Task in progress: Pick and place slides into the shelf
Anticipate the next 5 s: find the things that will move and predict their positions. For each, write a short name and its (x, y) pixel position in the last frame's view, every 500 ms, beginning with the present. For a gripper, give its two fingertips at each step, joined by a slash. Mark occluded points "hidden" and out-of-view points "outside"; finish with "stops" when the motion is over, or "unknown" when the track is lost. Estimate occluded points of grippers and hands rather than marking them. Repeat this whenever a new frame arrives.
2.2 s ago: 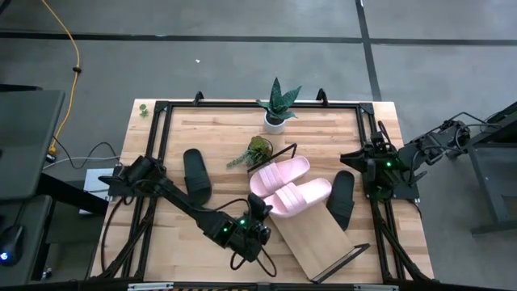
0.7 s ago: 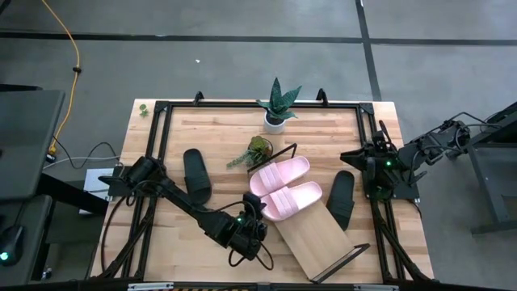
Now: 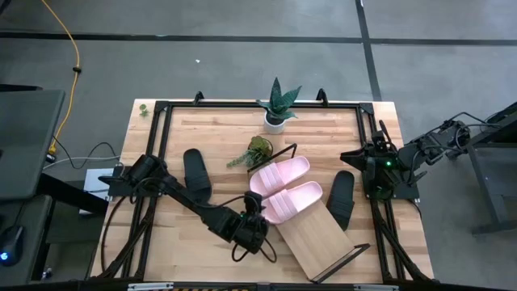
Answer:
robot's left gripper: (265, 207)/(264, 217) (266, 205)/(265, 216) (261, 204)/(259, 214) (256, 207)/(256, 220) (242, 209)/(242, 222) (226, 193)/(227, 207) (216, 176)/(217, 190) (214, 170)/(216, 184) stops
robot's right gripper: (340, 158)/(340, 155) (340, 158)/(340, 156) (340, 160)/(340, 157) (340, 168)/(341, 167) (336, 181)/(339, 180) (324, 188)/(328, 189) (322, 185)/(326, 187) (319, 184)/(323, 186) (317, 186)/(321, 188) (316, 185)/(318, 186) (316, 182)/(317, 182)

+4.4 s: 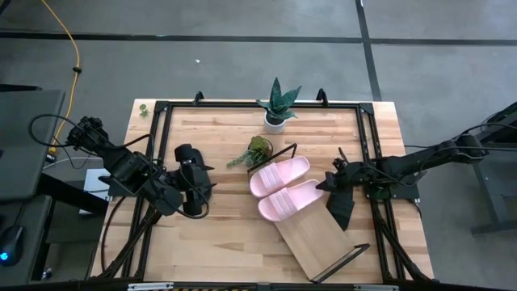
robot's right gripper: (316, 187)/(319, 188) (316, 182)/(317, 183) (315, 179)/(317, 180) (314, 174)/(318, 176) (317, 162)/(322, 164) (336, 168)/(341, 167) (340, 185)/(344, 184) (342, 190)/(345, 187) (339, 198)/(342, 195) (342, 202)/(345, 199) (339, 198)/(342, 194)

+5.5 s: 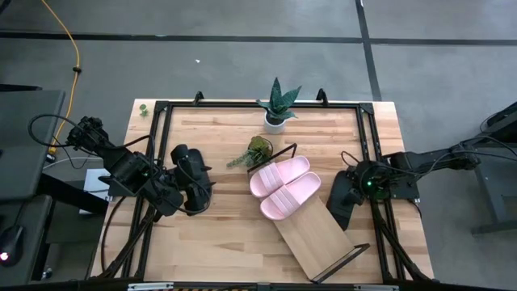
black slide sandal: (340, 201) (340, 201) (338, 198) (336, 192) (335, 185) (334, 177) (332, 168) (334, 155) (339, 140) (345, 123) (349, 106)
robot's right gripper: (343, 205)/(345, 201) (344, 204)/(345, 203) (343, 201)/(343, 201) (337, 190)/(337, 190) (335, 181)/(336, 181) (336, 173)/(336, 173) (336, 165)/(336, 165) (338, 155)/(338, 155) (340, 138)/(340, 138) (344, 124)/(344, 124) (344, 108)/(344, 108)

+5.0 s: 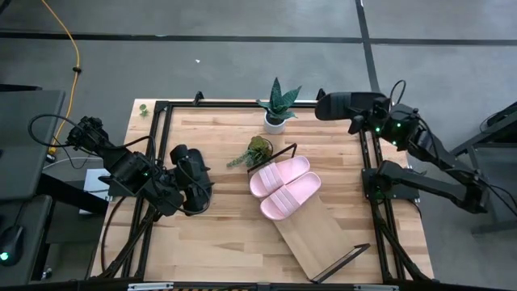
black slide sandal: (349, 106) (347, 104) (339, 120) (328, 139) (313, 167) (310, 198) (311, 212) (317, 210) (323, 207) (318, 218) (313, 226)
robot's right gripper: (344, 108)/(344, 108) (344, 107)/(344, 107) (339, 120)/(339, 120) (330, 138)/(330, 138) (312, 168)/(312, 168) (312, 200)/(312, 200) (310, 218)/(310, 218) (326, 203)/(326, 203) (325, 208)/(325, 208) (318, 219)/(318, 219) (312, 227)/(312, 227)

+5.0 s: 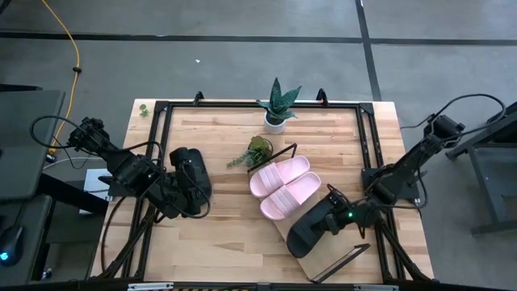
black slide sandal: (313, 226) (309, 230) (306, 222) (303, 216) (301, 214) (301, 212) (301, 212) (301, 213) (300, 214) stops
robot's left gripper: (207, 173)/(210, 186) (216, 178)/(218, 192) (237, 177)/(238, 189) (260, 173)/(261, 183) (279, 177)/(282, 186) (290, 179)/(292, 185) (290, 182)/(293, 188) (290, 184)/(294, 190) (291, 184)/(294, 190) stops

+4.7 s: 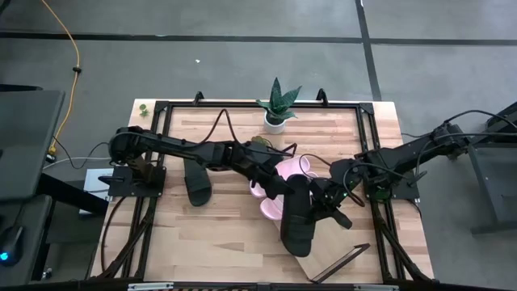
black slide sandal: (297, 216) (297, 216) (300, 210) (302, 200) (304, 172) (306, 145) (307, 123) (307, 123) (308, 127) (313, 146) (319, 166)
robot's left gripper: (291, 187)/(294, 192) (292, 188)/(293, 190) (292, 188)/(293, 189) (300, 174)/(301, 176) (296, 136)/(298, 137) (285, 108)/(286, 110) (284, 107)/(285, 109) (284, 108)/(285, 109) (285, 110)/(286, 111) (284, 118)/(290, 125) (281, 130)/(284, 137)
robot's right gripper: (307, 222)/(307, 222) (307, 222)/(307, 222) (301, 211)/(299, 206) (316, 164)/(316, 158) (343, 147)/(342, 143) (342, 150)/(337, 146) (340, 148)/(335, 143) (330, 152)/(326, 146) (329, 147)/(328, 147) (345, 129)/(345, 129) (354, 145)/(353, 145)

